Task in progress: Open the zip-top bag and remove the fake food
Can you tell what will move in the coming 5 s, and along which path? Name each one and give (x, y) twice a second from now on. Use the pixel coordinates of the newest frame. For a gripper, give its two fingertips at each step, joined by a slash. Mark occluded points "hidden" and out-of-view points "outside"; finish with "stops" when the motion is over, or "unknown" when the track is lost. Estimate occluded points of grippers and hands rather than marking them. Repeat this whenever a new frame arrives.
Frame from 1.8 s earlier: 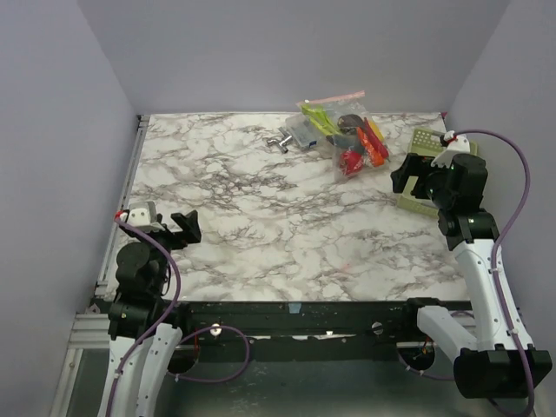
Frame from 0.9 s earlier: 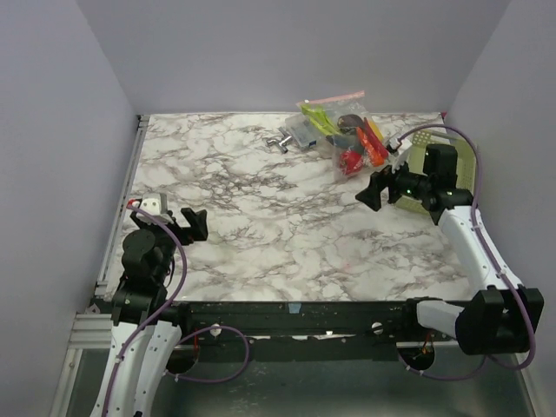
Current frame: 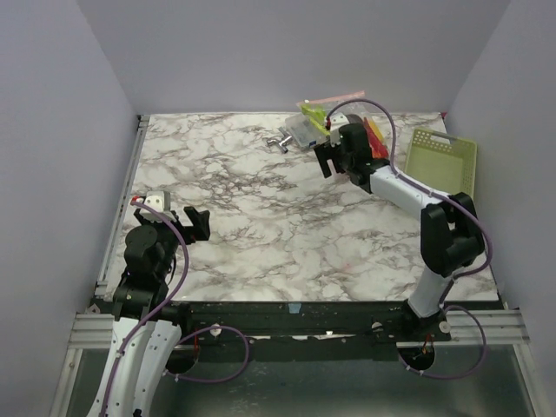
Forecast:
clear zip-top bag of fake food: (346, 135) (346, 134) (346, 134) (346, 137) (345, 140) (344, 146) (342, 165) (335, 183) (325, 203) (315, 218) (311, 225)
robot's left gripper: (176, 211)/(207, 210) (176, 211)/(207, 210) (176, 211)/(207, 210) (176, 211)/(208, 210) (178, 211)/(209, 211) (181, 210)/(212, 211) (199, 207)/(227, 215) (216, 209)/(240, 224) (229, 217)/(250, 239) (230, 212)/(251, 238) (243, 219)/(257, 243)
robot's right gripper: (325, 162)/(352, 150) (333, 154)/(345, 150) (340, 149)/(341, 149) (342, 147)/(343, 147) (345, 147)/(345, 146) (352, 150)/(353, 149) (355, 160)/(355, 160) (353, 171)/(353, 171) (341, 189)/(342, 189) (338, 207)/(338, 206) (338, 215)/(338, 214)

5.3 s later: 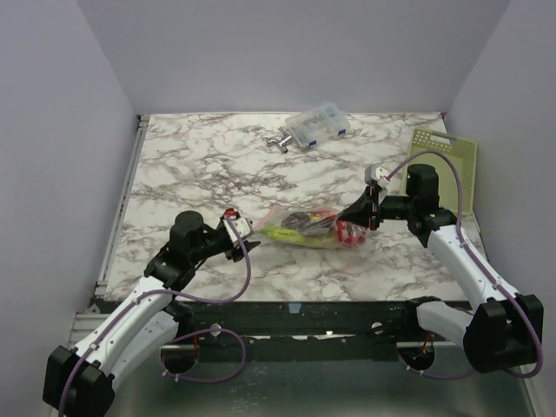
clear zip-top bag of fake food: (311, 227) (311, 231) (308, 236) (313, 242) (319, 250) (319, 256) (320, 258) (318, 252) (321, 255) (324, 256) (315, 248)
robot's left gripper: (253, 224)/(260, 240) (255, 231)/(256, 233) (252, 219)/(253, 221) (273, 213)/(274, 215) (294, 208)/(295, 211) (283, 208)/(287, 218) (288, 222)/(289, 227) (263, 210)/(275, 248) (266, 191)/(276, 224) (285, 207)/(286, 213) (277, 207)/(277, 207)
robot's right gripper: (338, 216)/(338, 215) (338, 216)/(338, 216) (340, 220)/(341, 207) (331, 228)/(324, 197) (301, 227)/(299, 215) (305, 220)/(305, 218) (308, 229)/(308, 229) (316, 229)/(315, 229) (322, 232)/(322, 232) (323, 232)/(323, 231) (329, 220)/(329, 217)

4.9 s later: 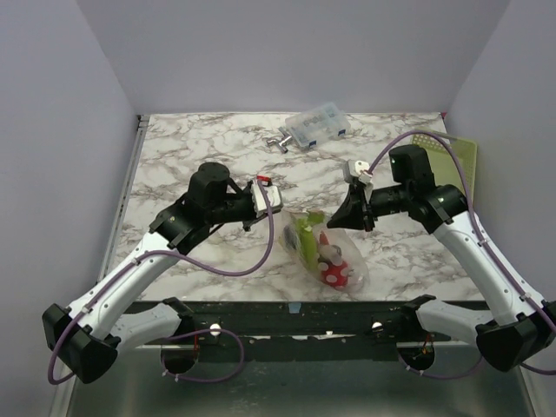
clear zip-top bag of fake food: (322, 250) (282, 236) (294, 232) (308, 223) (301, 225) (301, 224) (301, 228) (302, 232) stops
robot's left gripper: (281, 208)/(281, 208) (279, 204)/(279, 204) (292, 195)/(292, 195) (299, 192)/(299, 192) (298, 194)/(298, 194) (296, 195)/(302, 199) (290, 191)/(302, 229) (327, 203)/(330, 241) (336, 204)/(339, 224) (339, 212)/(340, 218) (338, 216)/(339, 218)
robot's right gripper: (327, 224)/(327, 223) (333, 240)/(330, 207) (333, 240)/(330, 207) (334, 214)/(337, 191) (335, 209)/(337, 194) (336, 203)/(336, 202) (337, 213)/(337, 212) (338, 219)/(338, 219) stops

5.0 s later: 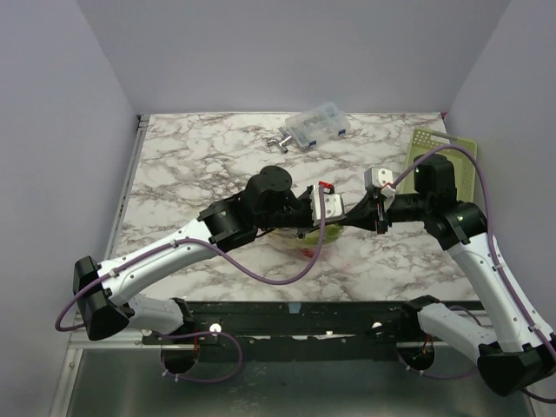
robot's left gripper: (338, 216)/(339, 218) (328, 217)/(328, 219) (318, 218)/(319, 220) (313, 218)/(313, 220) (307, 217)/(308, 220) (301, 217)/(302, 219) (296, 216)/(296, 218) (290, 214)/(291, 217) (284, 214)/(285, 216) (277, 216)/(278, 218) (269, 218)/(270, 220)
robot's right gripper: (339, 220)/(339, 219) (340, 221)/(340, 220) (341, 220)/(341, 220) (342, 219)/(342, 218) (343, 216)/(343, 215) (345, 213)/(345, 212) (347, 210)/(347, 210) (349, 209)/(349, 208) stops

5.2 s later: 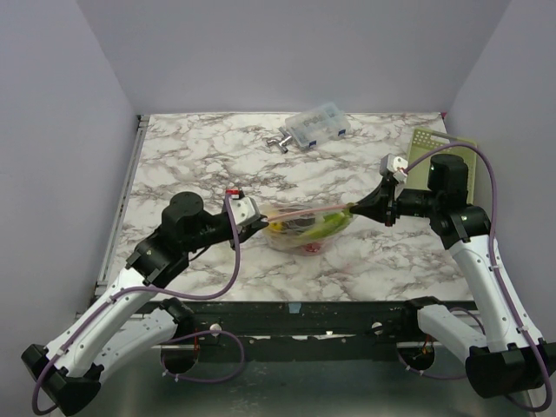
robot's left gripper: (267, 219)/(267, 221) (261, 220)/(262, 222) (255, 218)/(259, 225) (245, 206)/(262, 240) (272, 187)/(290, 213) (283, 185)/(296, 206) (295, 197)/(303, 212) (297, 199)/(305, 215) (297, 203)/(302, 212) (298, 204)/(302, 210) (304, 211)/(305, 213)

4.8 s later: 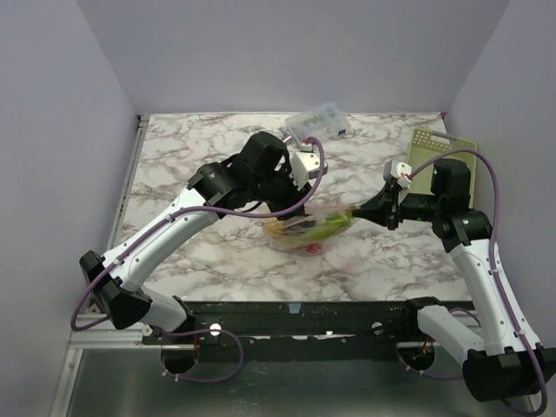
clear zip-top bag of fake food: (308, 228) (308, 228) (299, 218) (276, 198) (271, 192) (283, 204) (289, 207) (300, 213) (304, 217) (289, 221) (281, 225)
robot's left gripper: (301, 206)/(304, 212) (305, 212)/(305, 212) (292, 186)/(292, 186) (262, 162)/(262, 162) (267, 167)/(267, 167) (291, 186)/(291, 186) (312, 198)/(312, 198) (333, 196)/(333, 196) (341, 201)/(341, 201) (335, 218)/(335, 218) (335, 228)/(335, 228)
robot's right gripper: (353, 211)/(353, 210) (353, 211)/(354, 210) (353, 216)/(355, 205) (354, 218)/(358, 203) (353, 221)/(357, 204) (348, 222)/(351, 208) (340, 211)/(344, 203) (332, 209)/(338, 207) (321, 214)/(327, 215) (314, 215)/(323, 217) (308, 220)/(317, 223)

